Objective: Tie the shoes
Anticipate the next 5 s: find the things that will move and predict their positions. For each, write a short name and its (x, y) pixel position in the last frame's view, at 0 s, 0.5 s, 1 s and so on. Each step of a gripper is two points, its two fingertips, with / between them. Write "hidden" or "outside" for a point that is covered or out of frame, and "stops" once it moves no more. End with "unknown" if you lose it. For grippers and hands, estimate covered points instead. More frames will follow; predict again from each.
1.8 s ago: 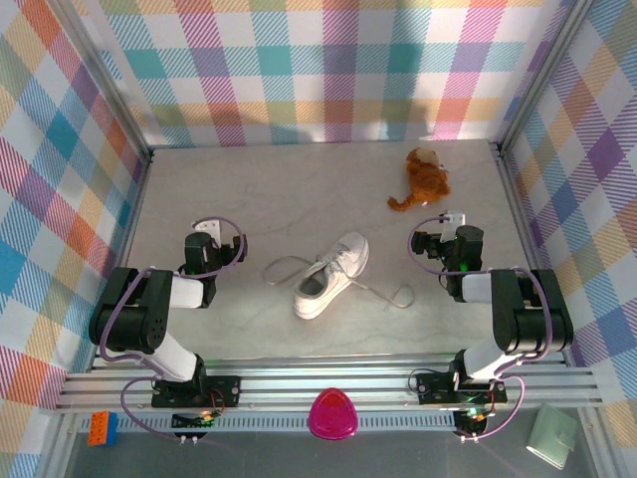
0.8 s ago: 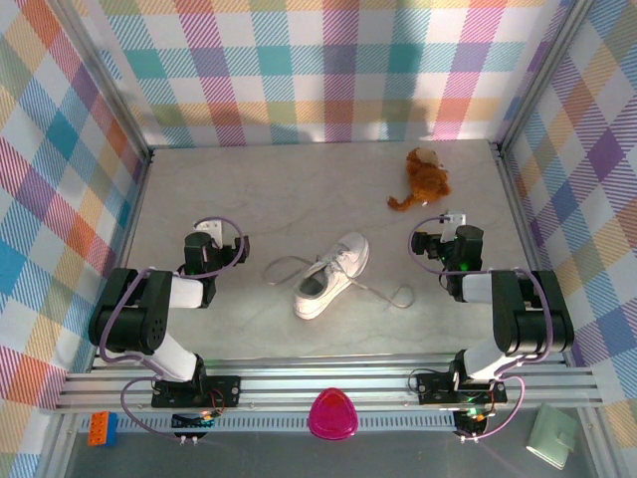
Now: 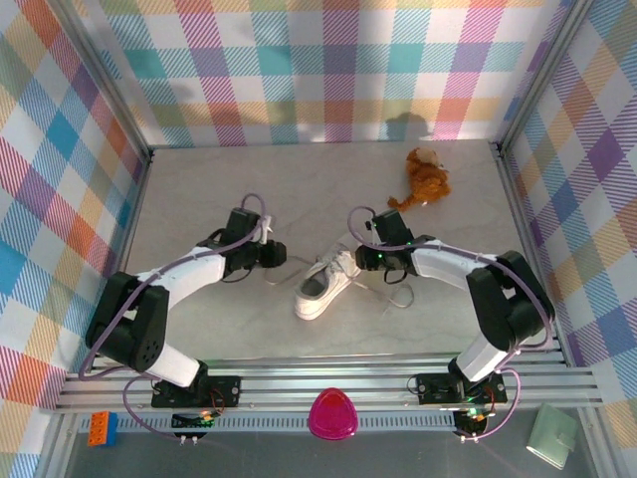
white shoelace: (336, 275) (335, 274) (334, 274) (336, 273) (344, 267) (352, 262) (348, 255) (341, 250) stops
robot's left gripper: (274, 254)/(284, 254) (277, 269)/(292, 268) (265, 271)/(282, 269) (265, 268)/(266, 268) (306, 200)/(307, 200) (360, 222)/(367, 223) (318, 196)/(333, 195) (256, 217)/(271, 213) (248, 236)/(264, 232) (273, 244)/(286, 243) (290, 252)/(302, 251)
robot's right gripper: (360, 258)/(370, 258) (349, 236)/(364, 236) (397, 274)/(423, 276) (401, 286)/(419, 288) (409, 278)/(410, 278) (414, 259)/(415, 260) (386, 227)/(387, 227) (312, 202)/(313, 202) (299, 226)/(308, 218) (323, 216)/(335, 210) (347, 244)/(359, 241)

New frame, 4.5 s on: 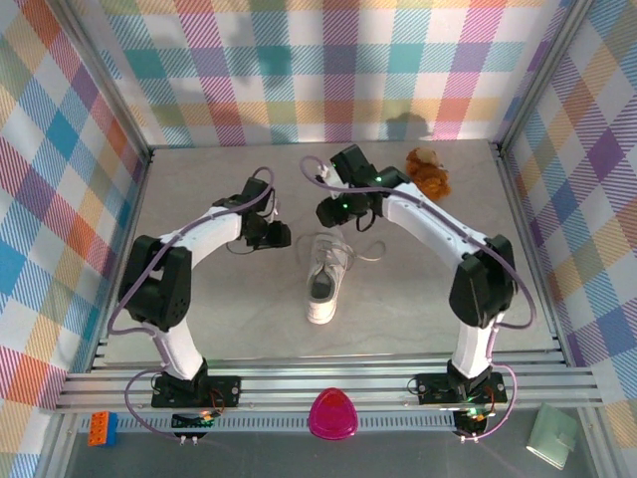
robot's left gripper: (274, 244)/(287, 243) (290, 252)/(302, 251) (287, 257)/(288, 257) (290, 241)/(291, 240) (299, 246)/(300, 246) (309, 239)/(309, 238) (312, 244)/(313, 244) (312, 246)/(313, 245) (304, 251)/(305, 251) (308, 251)/(309, 250) (313, 248)/(313, 247)
robot's right gripper: (324, 217)/(336, 211) (348, 244)/(359, 241) (348, 248)/(358, 246) (342, 244)/(348, 244) (334, 249)/(338, 249) (328, 254)/(332, 254) (321, 257)/(326, 257) (318, 257)/(325, 256) (314, 257)/(322, 255) (307, 253)/(316, 252) (312, 250)/(321, 249)

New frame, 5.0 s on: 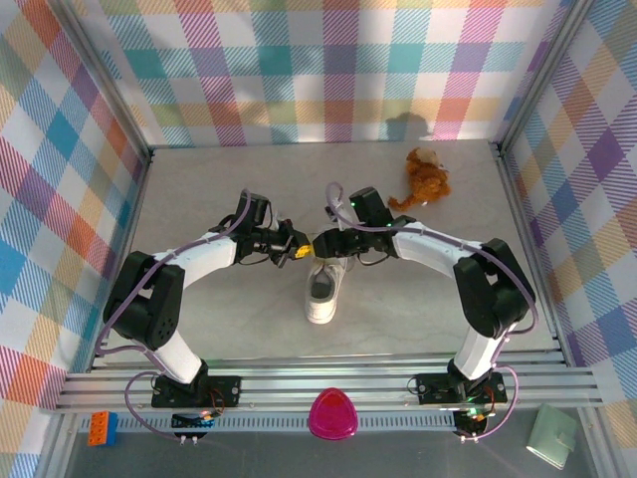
robot's left gripper: (313, 248)/(313, 247) (314, 250)/(314, 249) (316, 254)/(316, 253) (317, 254)/(317, 253) (319, 254)/(319, 254) (321, 253)/(321, 253) (316, 258)/(320, 252) (300, 245)/(307, 239) (323, 239)/(333, 244) (332, 244)/(343, 250) (335, 242)/(335, 243)
robot's right gripper: (313, 250)/(321, 249) (324, 247)/(330, 246) (323, 255)/(328, 253) (319, 259)/(325, 257) (316, 259)/(322, 256) (324, 255)/(324, 255) (332, 251)/(333, 251) (343, 252)/(343, 251) (342, 242)/(342, 242) (341, 239)/(342, 239) (341, 235)/(352, 235)

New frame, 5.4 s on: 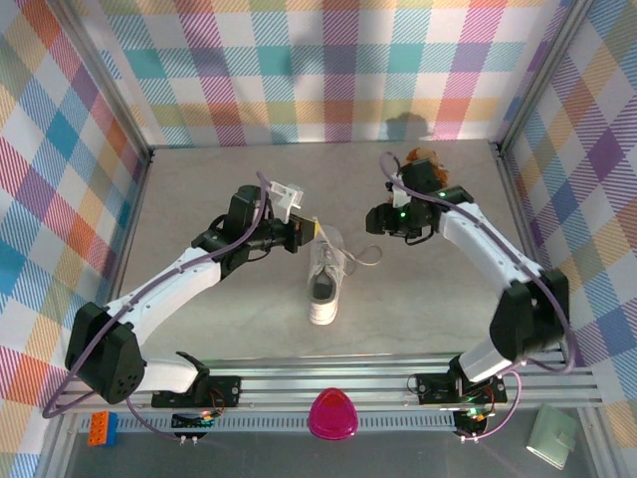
white shoelace: (338, 253) (336, 252) (320, 238) (308, 230) (309, 247) (311, 260) (309, 265) stops
robot's left gripper: (317, 226)/(317, 226) (304, 227)/(304, 227) (251, 190)/(251, 190) (178, 198)/(178, 198) (164, 244)/(165, 244) (152, 272)/(152, 272) (142, 281)/(143, 280) (135, 289)/(135, 289) (137, 289)/(137, 289) (135, 288)/(135, 288) (146, 293)/(146, 293)
robot's right gripper: (369, 228)/(387, 230) (373, 258)/(389, 256) (396, 244)/(396, 244) (421, 212)/(421, 212) (430, 241)/(431, 241) (438, 258)/(438, 257) (448, 263)/(448, 263) (448, 267)/(449, 268) (452, 264)/(453, 264) (450, 265)/(451, 265) (444, 263)/(444, 263)

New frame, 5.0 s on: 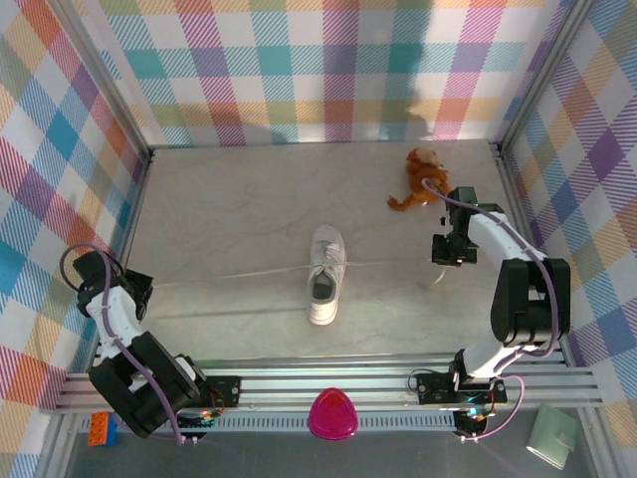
white shoelace: (309, 268) (314, 271) (318, 273) (323, 276) (327, 272) (328, 267) (328, 262) (328, 260) (329, 262) stops
robot's left gripper: (146, 293)/(146, 292) (141, 285)/(149, 271) (246, 255)/(258, 261) (278, 283)/(285, 299) (282, 282)/(287, 295) (282, 280)/(282, 280) (279, 252)/(280, 252) (274, 234)/(274, 234) (270, 240)/(275, 245) (285, 250)/(292, 260) (297, 253)/(305, 262)
robot's right gripper: (444, 263)/(444, 263) (431, 252)/(448, 254) (378, 261)/(393, 259) (365, 274)/(380, 275) (354, 268)/(368, 269) (345, 255)/(358, 255) (335, 241)/(346, 235) (299, 260)/(307, 250) (306, 251)/(307, 250) stops

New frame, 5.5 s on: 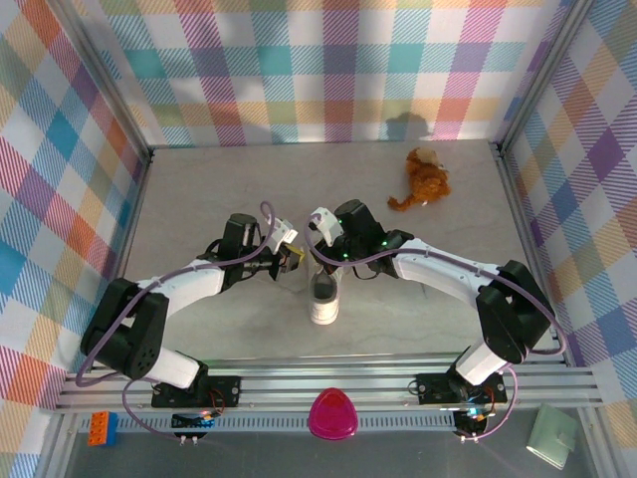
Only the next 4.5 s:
white shoelace: (333, 268) (334, 266) (335, 265) (336, 264) (336, 264) (327, 260) (317, 256) (310, 256) stops
robot's left gripper: (304, 256)/(304, 257) (299, 238)/(300, 238) (305, 238)/(305, 238) (305, 235)/(305, 235) (306, 237)/(306, 238) (306, 238)/(306, 238) (302, 250)/(302, 250) (303, 248)/(304, 248) (312, 233)/(312, 233) (312, 235)/(313, 235)
robot's right gripper: (311, 251)/(312, 251) (323, 249)/(333, 240) (365, 247)/(381, 239) (361, 247)/(380, 244) (367, 256)/(377, 256) (372, 237)/(372, 237) (263, 224)/(267, 222) (308, 212)/(323, 208) (318, 249)/(330, 239) (312, 239)/(312, 239)

